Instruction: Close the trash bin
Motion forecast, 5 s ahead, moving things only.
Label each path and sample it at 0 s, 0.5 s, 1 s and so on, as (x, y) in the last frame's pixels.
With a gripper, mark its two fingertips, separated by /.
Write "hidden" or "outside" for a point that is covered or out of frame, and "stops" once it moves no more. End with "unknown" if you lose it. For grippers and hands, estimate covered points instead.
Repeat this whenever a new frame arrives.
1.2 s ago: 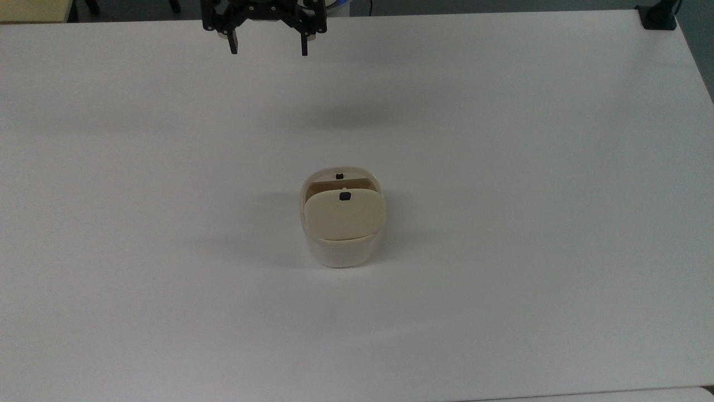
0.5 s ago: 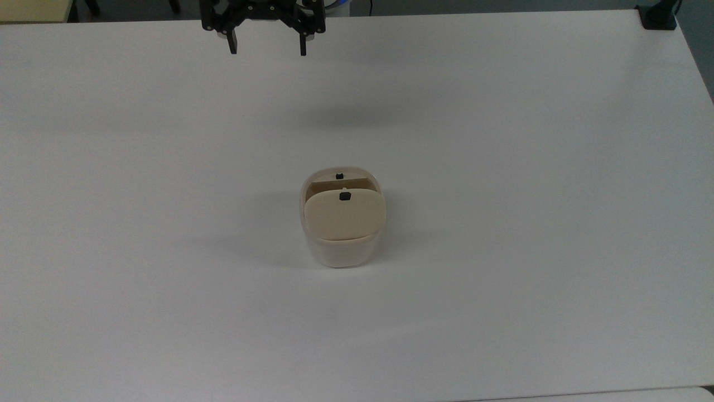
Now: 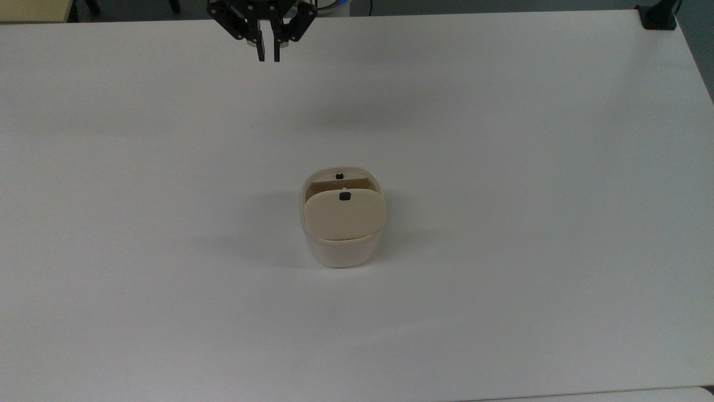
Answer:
gripper: (263, 59)/(280, 60) (268, 71)/(276, 71) (282, 135)/(283, 135) (332, 202)/(332, 202) (352, 215)/(352, 214) (338, 191)/(339, 191) (334, 182)/(334, 182) (334, 183)/(334, 183) (323, 158)/(324, 158) (264, 57)/(277, 58) (240, 43)/(295, 47)

